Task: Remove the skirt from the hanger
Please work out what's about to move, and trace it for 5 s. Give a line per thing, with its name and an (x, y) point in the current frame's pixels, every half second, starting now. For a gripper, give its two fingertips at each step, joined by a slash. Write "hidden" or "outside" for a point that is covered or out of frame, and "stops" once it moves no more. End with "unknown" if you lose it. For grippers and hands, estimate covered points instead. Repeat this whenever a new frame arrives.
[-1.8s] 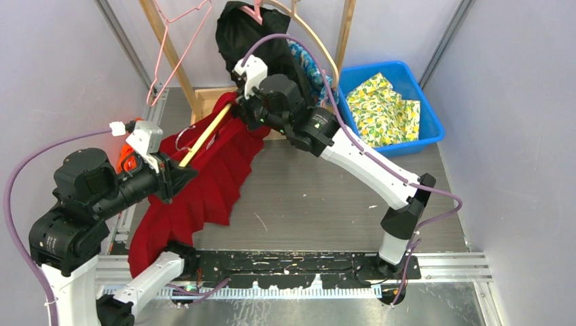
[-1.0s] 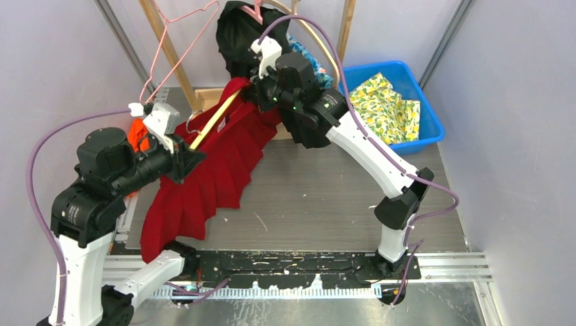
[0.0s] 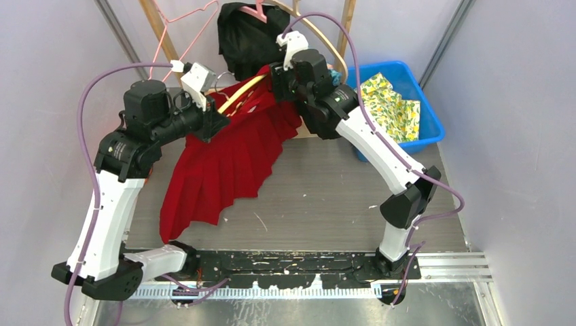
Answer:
red pleated skirt: (229, 150) (219, 157) (212, 163) (225, 173) (223, 176) (223, 180) (234, 188) (226, 177) (232, 156) (254, 143) (245, 146)
yellow hanger with wavy bar: (238, 98) (240, 105) (241, 114) (239, 135) (239, 137) (240, 138) (246, 139) (247, 127) (257, 112) (266, 110) (266, 112)
robot's left gripper: (227, 117)/(229, 118) (223, 121)/(225, 123) (229, 128)/(231, 131) (236, 144)/(237, 146) (242, 144)/(243, 146) (241, 143)/(242, 145) (241, 141)/(242, 143) (236, 127)/(237, 129) (222, 100)/(230, 111) (233, 98)/(241, 106) (223, 95)/(223, 96)
robot's right gripper: (274, 86)/(291, 80) (281, 93)/(300, 80) (262, 112)/(278, 95) (254, 127)/(268, 108) (251, 131)/(266, 107) (258, 130)/(258, 129) (258, 126)/(259, 124) (253, 112)/(254, 108) (276, 95)/(278, 92) (280, 97)/(282, 95) (279, 99)/(281, 97)

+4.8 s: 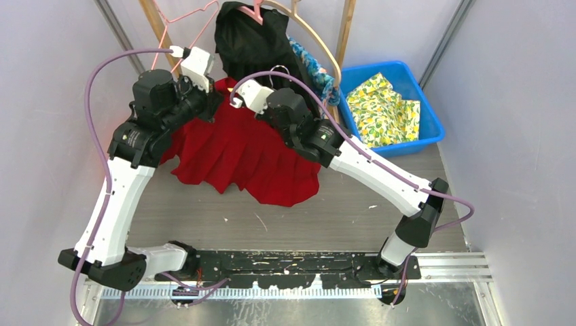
red pleated skirt: (245, 146) (247, 146) (249, 147) (250, 148) (251, 149) (252, 149) (253, 150) (254, 150) (254, 150) (258, 151) (260, 150)
robot's left gripper: (223, 96)/(225, 97) (224, 97)/(224, 97) (227, 98)/(238, 109) (236, 95)/(243, 100) (228, 89)/(229, 89) (211, 84)/(237, 93) (212, 102)/(239, 106) (215, 124)/(241, 120) (224, 121)/(249, 113) (228, 120)/(251, 113) (237, 120)/(238, 120)

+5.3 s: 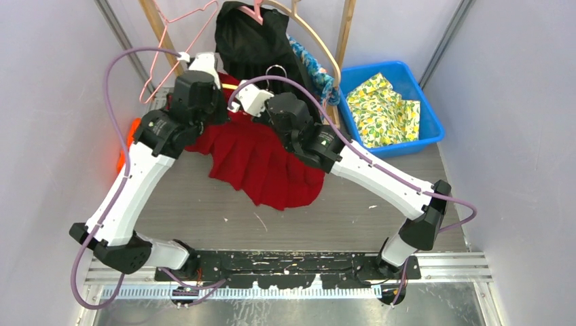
red pleated skirt: (256, 146) (241, 132) (246, 134) (251, 136) (255, 139) (254, 136) (251, 132) (251, 130) (267, 129) (272, 131) (273, 132)
yellow hanger with wavy bar: (263, 110) (261, 103) (263, 107) (266, 110) (264, 111) (258, 103) (259, 96) (266, 95) (275, 94) (276, 93) (279, 85)
robot's left gripper: (224, 107)/(225, 107) (222, 81)/(223, 81) (203, 81)/(204, 80) (204, 86)/(205, 86) (202, 91)/(203, 91) (200, 93)/(201, 93) (193, 96)/(193, 96) (198, 97)/(199, 97) (211, 107)/(212, 107) (214, 108)/(215, 108) (217, 108)/(217, 108)
robot's right gripper: (275, 98)/(277, 96) (269, 95)/(271, 93) (278, 107)/(280, 105) (283, 113)/(285, 111) (289, 115)/(292, 112) (288, 109)/(291, 107) (288, 71)/(290, 69) (300, 86)/(302, 84) (311, 83)/(313, 81) (312, 80)/(315, 78) (315, 78)/(317, 76)

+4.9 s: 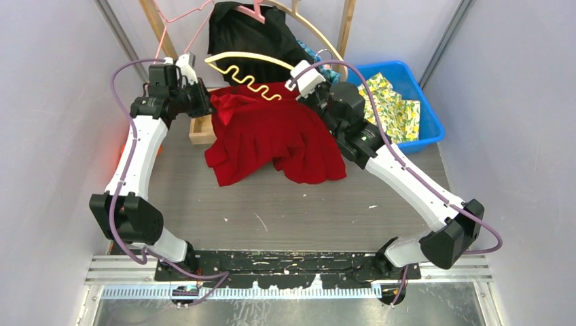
red pleated skirt: (274, 133) (278, 131) (291, 140) (279, 150) (268, 143) (250, 146) (249, 147) (220, 158) (230, 160) stops
yellow hanger with wavy bar: (278, 90) (281, 68) (278, 47) (292, 40) (312, 34) (297, 38) (267, 36) (237, 30) (231, 21) (236, 22) (252, 28)
black skirt on pink hanger: (264, 63) (265, 64) (270, 67) (280, 69) (284, 70) (279, 72) stops
robot's left gripper: (216, 109)/(217, 109) (220, 103)/(221, 103) (247, 112)/(247, 112) (264, 87)/(265, 87) (257, 87)/(258, 88) (240, 88)/(241, 89) (217, 92)/(219, 93) (195, 95)/(197, 96) (200, 106)/(201, 106) (202, 103)/(203, 104) (207, 102)/(208, 102)
robot's right gripper: (315, 78)/(318, 76) (319, 67)/(322, 66) (310, 48)/(313, 46) (329, 27)/(332, 26) (346, 15)/(350, 14) (331, 20)/(334, 19) (290, 19)/(293, 17) (253, 17)/(255, 16) (243, 5)/(245, 3) (247, 2)/(249, 1) (265, 2)/(267, 1)

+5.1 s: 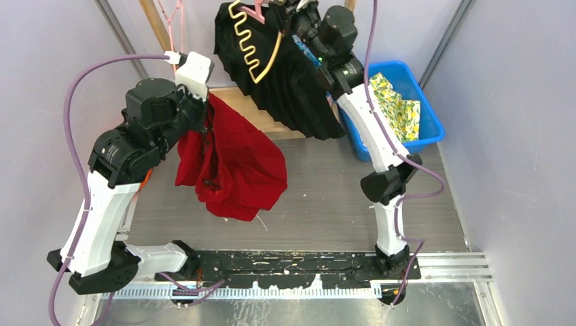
red pleated skirt: (231, 159) (233, 159) (239, 161) (239, 161) (239, 161) (240, 161) (242, 161) stops
yellow hanger with wavy bar: (256, 29) (277, 34) (290, 27) (275, 23) (256, 34) (257, 30) (256, 21) (257, 16) (256, 13) stops
robot's left gripper: (207, 102)/(209, 102) (213, 102)/(214, 102) (218, 102)/(220, 102) (222, 102)/(223, 102) (222, 102)/(223, 102) (221, 102)/(222, 102) (225, 100)/(226, 100) stops
robot's right gripper: (268, 3)/(270, 2) outside outside outside (257, 11)/(259, 11) outside outside outside outside stops

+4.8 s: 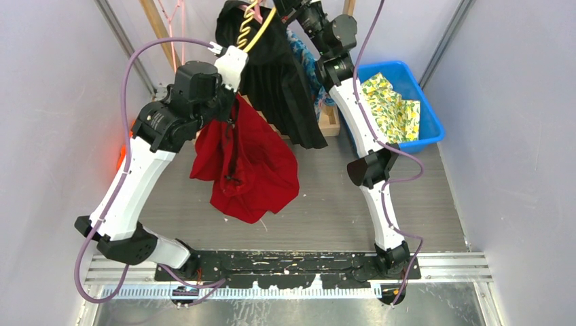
yellow hanger with wavy bar: (257, 11) (261, 12) (265, 13) (270, 15) (276, 17) (289, 26) (299, 35) (311, 44) (318, 48) (305, 37) (294, 31)
black skirt on pink hanger: (272, 72) (274, 71) (275, 70) (275, 70) (274, 66) (273, 62) (270, 58) (274, 66) (281, 77) (281, 62) (280, 55)
blue floral garment on wooden hanger: (310, 72) (311, 65) (312, 63) (313, 64) (316, 67) (328, 82) (331, 84) (340, 91) (349, 99) (341, 88) (335, 85)
pink wire hanger: (175, 40) (175, 40) (175, 40) (175, 40) (175, 40) (175, 40) (176, 41) (173, 50) (169, 69) (173, 50) (175, 40)
robot's right gripper: outside outside outside outside outside (271, 8)/(279, 6) (268, 34)/(290, 31) (287, 40)/(313, 33) (293, 54)/(320, 45) (288, 27)/(316, 17) (282, 18)/(311, 2)

